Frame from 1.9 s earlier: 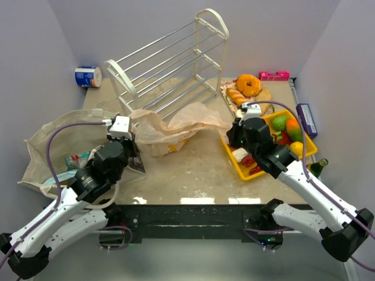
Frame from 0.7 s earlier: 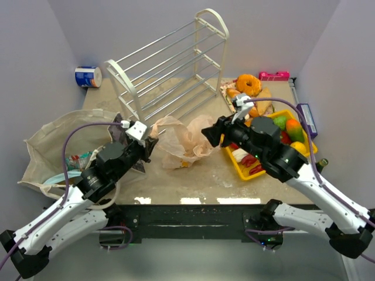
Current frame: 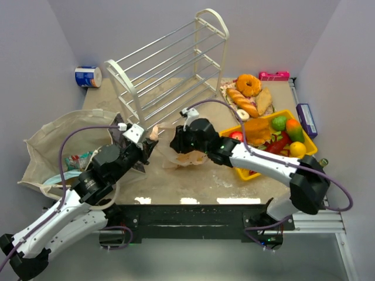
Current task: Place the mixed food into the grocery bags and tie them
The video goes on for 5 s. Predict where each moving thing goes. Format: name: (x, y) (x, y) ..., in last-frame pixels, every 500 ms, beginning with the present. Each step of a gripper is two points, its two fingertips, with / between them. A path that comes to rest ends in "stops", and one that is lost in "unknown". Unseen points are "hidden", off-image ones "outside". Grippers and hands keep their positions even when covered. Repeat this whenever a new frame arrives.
peach plastic grocery bag: (182, 146) (173, 145) (167, 144) (181, 147) stops
red apple: (237, 140) (237, 140) (237, 140) hidden (237, 140) (236, 139) (235, 138) (235, 136) (227, 125) (191, 130) (181, 146)
robot's left gripper: (157, 139)/(157, 139) (142, 135)/(142, 135) (127, 131)/(127, 131) (147, 134)/(147, 134) (141, 133)/(141, 133) stops
robot's right gripper: (170, 145)/(173, 144) (177, 156)/(192, 151) (187, 157)/(205, 151) (177, 146)/(195, 137) (224, 116)/(245, 116) (229, 134)/(248, 137) (227, 133)/(244, 136) (229, 132)/(243, 135) (230, 124)/(243, 126) (185, 137)/(196, 129) (174, 153)/(186, 146)

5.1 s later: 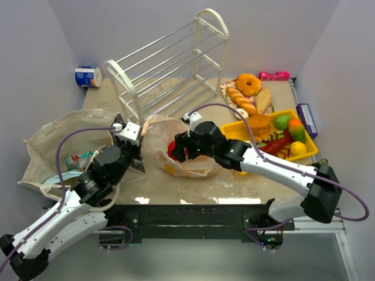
peach plastic grocery bag: (182, 148) (182, 149) (183, 149) (183, 149) (183, 149) (183, 149) (183, 149) (183, 152) (181, 154) (180, 156) (177, 161)
red apple: (178, 150) (182, 161) (183, 160) (183, 159) (184, 159) (184, 159) (184, 159) (183, 162) (180, 164) (176, 164) hidden
orange bread loaf: (257, 128) (257, 128) (257, 128) (257, 128) (258, 127) (262, 126) (205, 129) (182, 141) (173, 151) (167, 158) (162, 166)
robot's right gripper: (173, 153)/(185, 146) (167, 155)/(184, 145) (215, 118)/(236, 116) (258, 121)/(279, 127) (256, 124)/(270, 129) (265, 125)/(266, 125) (211, 114)/(212, 114) (181, 145)/(182, 144) (183, 143)/(184, 143) (184, 153)/(185, 152) (165, 164)/(166, 163)

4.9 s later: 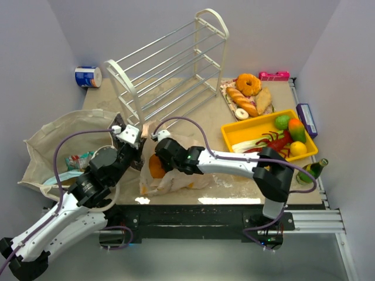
peach plastic grocery bag: (177, 161) (177, 161) (178, 161) (179, 159) (181, 155) (183, 154) stops
orange bread loaf: (161, 166) (164, 166) (167, 166) (167, 165) (166, 164) (168, 162) stops
orange-green mango: (296, 130) (296, 130) (296, 130) (296, 130) (296, 130) (296, 130) hidden (296, 130) (296, 130) (296, 130) (301, 119)
robot's left gripper: (145, 136)/(145, 136) (144, 136)/(144, 136) (144, 136)/(144, 136) (144, 136)/(144, 136) (139, 134)/(139, 134) (136, 133)/(136, 133) (136, 133)/(136, 133) (138, 134)/(138, 134) (141, 134)/(141, 134) stops
robot's right gripper: (164, 164)/(165, 164) (165, 167)/(180, 157) (185, 178)/(203, 168) (197, 167)/(197, 167) (201, 142)/(201, 142) (211, 138)/(225, 134) (243, 113)/(265, 116) (279, 117)/(297, 127) (288, 119)/(306, 127) (290, 121)/(305, 128) (295, 107)/(311, 115)

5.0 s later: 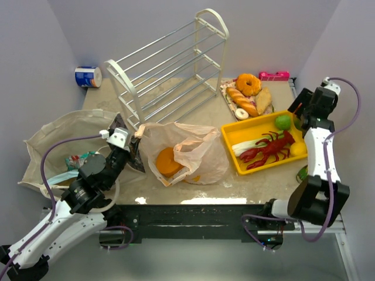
orange-green mango: (301, 118) (216, 111) (192, 128) (169, 146) (155, 159) (157, 164) stops
bumpy green fruit: (282, 122) (282, 122) (282, 122) (282, 122) (282, 122) (282, 122) (282, 122) (281, 120) (263, 115) (192, 123) (163, 145)
robot's right gripper: (294, 106)/(310, 114) (205, 108)/(221, 106) (142, 150)/(154, 142) (146, 154)/(161, 147) (155, 147)/(174, 136) (243, 105)/(265, 109) (270, 116)/(289, 122) (274, 120)/(288, 123) (277, 103)/(293, 108) (189, 119)/(202, 110) (157, 153)/(170, 143)

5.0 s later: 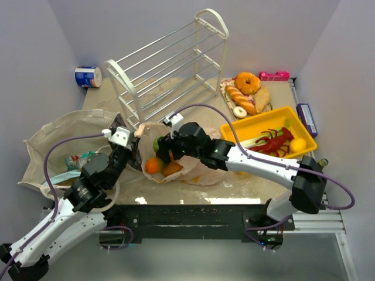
bumpy green fruit: (162, 145) (169, 149) (169, 149) (168, 149) (165, 149) (161, 148) (162, 148) (162, 148) hidden hidden (169, 152)
small white donut: (240, 112) (240, 112) (240, 112) (240, 112) (240, 112) (240, 114) (236, 111) (189, 138) (154, 159) (157, 161) (170, 166)
robot's right gripper: (158, 153)/(170, 143) (158, 149)/(174, 136) (228, 101)/(247, 101) (229, 105)/(240, 104) (232, 109)/(240, 108) (237, 111)/(238, 111) (237, 99)/(237, 99) (172, 121)/(172, 121) (151, 162)/(151, 161) (151, 158)/(166, 147) (168, 151)/(183, 137)

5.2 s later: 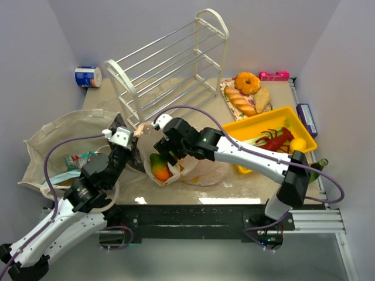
peach plastic grocery bag: (183, 154) (183, 155) (183, 155) (183, 155) (179, 154) (177, 157) (176, 159) (176, 161) (176, 160) (175, 153) (194, 142)
orange bread loaf: (172, 162) (174, 163) (175, 163) (176, 162) (175, 159) (173, 164) (171, 166) (169, 166) (169, 166) hidden (192, 149)
bumpy green fruit: (169, 152) hidden hidden hidden hidden (184, 150) (180, 150) (176, 151) (176, 151) hidden (201, 135)
robot's left gripper: (138, 133)/(138, 133) (138, 133)/(138, 133) (138, 133)/(138, 133) (138, 133)/(138, 133) (127, 118)/(127, 118) (142, 131)/(142, 131) (141, 134)/(141, 134) (141, 134)/(141, 134) (141, 134)/(141, 134) (138, 128)/(138, 128) (142, 125)/(142, 125)
robot's right gripper: (169, 156)/(182, 141) (177, 160)/(187, 147) (182, 163)/(194, 149) (195, 171)/(196, 169) (196, 122)/(196, 122) (215, 134)/(215, 134) (204, 126)/(228, 115) (167, 133)/(186, 115) (163, 132)/(178, 115) (194, 96)/(194, 96) (235, 103)/(235, 103)

